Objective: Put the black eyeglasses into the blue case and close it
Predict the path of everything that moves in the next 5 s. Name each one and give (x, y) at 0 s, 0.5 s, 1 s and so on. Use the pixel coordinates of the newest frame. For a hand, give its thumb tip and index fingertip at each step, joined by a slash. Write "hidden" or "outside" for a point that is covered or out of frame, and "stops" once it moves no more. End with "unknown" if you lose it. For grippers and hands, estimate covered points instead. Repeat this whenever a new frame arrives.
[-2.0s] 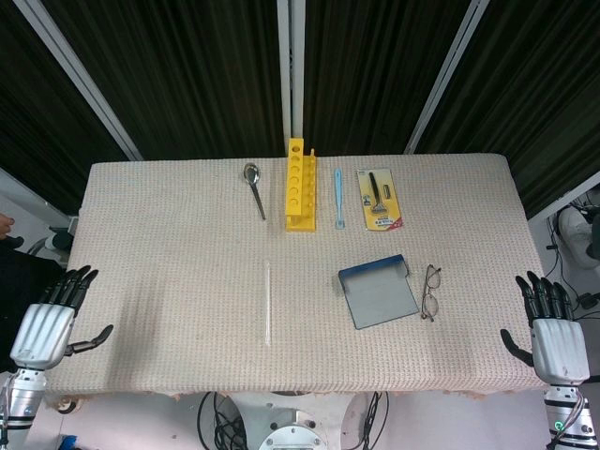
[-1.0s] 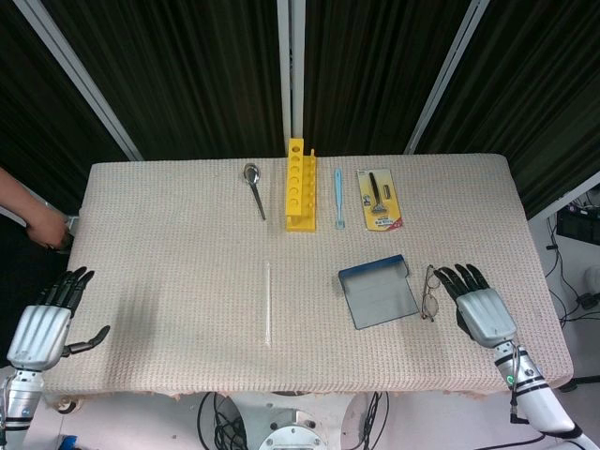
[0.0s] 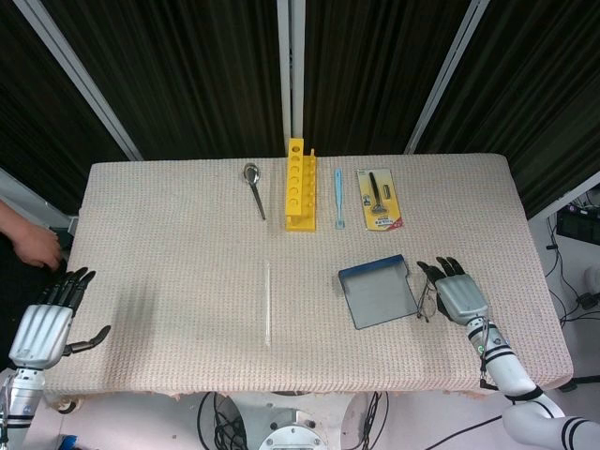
black eyeglasses: (428, 294) (431, 296) (431, 295) (431, 295) (431, 295) (431, 295) (430, 295) (428, 294) (405, 292) (378, 287) (371, 283)
left robot hand: (110, 326)/(95, 272) (109, 328)/(95, 273) (108, 329)/(94, 274) (102, 330)/(88, 275) (101, 330)/(86, 275) (97, 329)/(85, 275) (94, 330)/(83, 276) (94, 331)/(81, 276) (93, 332)/(79, 277) (89, 334)/(75, 278) (84, 335)/(69, 279)
right robot hand: (440, 296)/(417, 262) (454, 298)/(435, 264) (450, 296)/(437, 267) (438, 298)/(433, 281) (437, 296)/(432, 282) (434, 296)/(431, 285) (431, 294)/(429, 285) (429, 291)/(426, 284) (408, 290)/(405, 282) (383, 284)/(382, 277) (377, 279)/(375, 272)
human hand: (40, 265)/(54, 268) (49, 256)/(61, 256) (45, 269)/(56, 266) (44, 275)/(54, 270) (45, 265)/(59, 266) (45, 267)/(58, 267) (40, 273)/(53, 273) (45, 272)/(58, 272) (41, 277)/(55, 275) (32, 287)/(46, 283) (36, 283)/(50, 279)

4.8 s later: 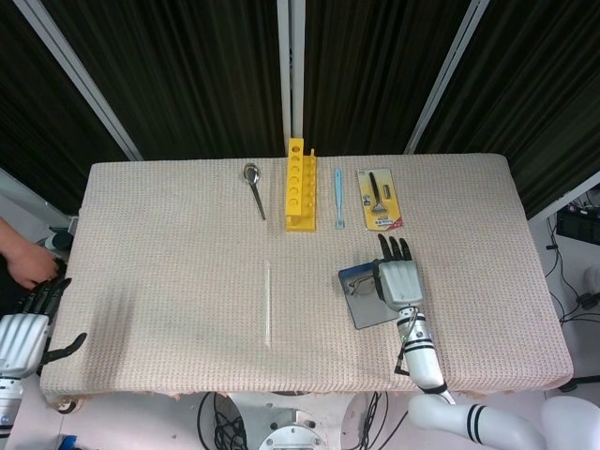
black eyeglasses: (372, 282) (369, 283) (369, 284) (369, 284) (369, 284) (364, 275) (359, 267) (359, 275) (387, 295) hidden hidden
blue glasses case: (378, 292) (378, 292) (378, 292) (378, 292) (378, 292) (372, 283) (365, 271) (362, 274) (386, 292) (396, 300) (385, 297)
right robot hand: (378, 279)/(376, 272) (375, 279)/(373, 272) (377, 289)/(369, 265) (384, 303)/(369, 263) (400, 321)/(379, 281) (387, 309)/(367, 273) (374, 288)/(365, 257) (372, 278)/(369, 248) (400, 285)/(399, 253) (409, 291)/(405, 254) (397, 289)/(389, 249)
human hand: (32, 288)/(45, 282) (43, 276)/(57, 274) (40, 279)/(55, 277) stops

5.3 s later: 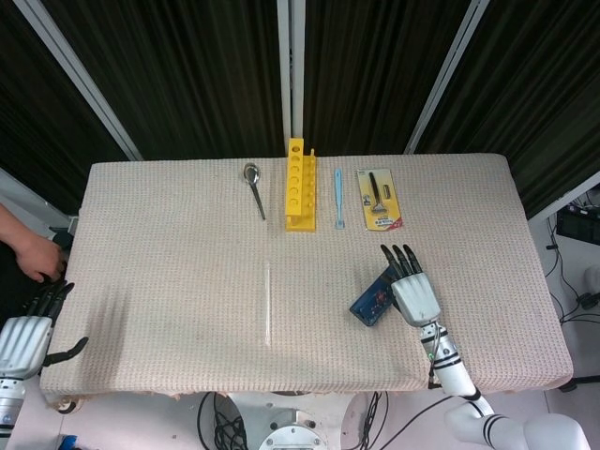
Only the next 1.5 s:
right robot hand: (392, 286)/(382, 246) (382, 286)/(364, 248) (397, 281)/(386, 242) (461, 296)/(457, 250)

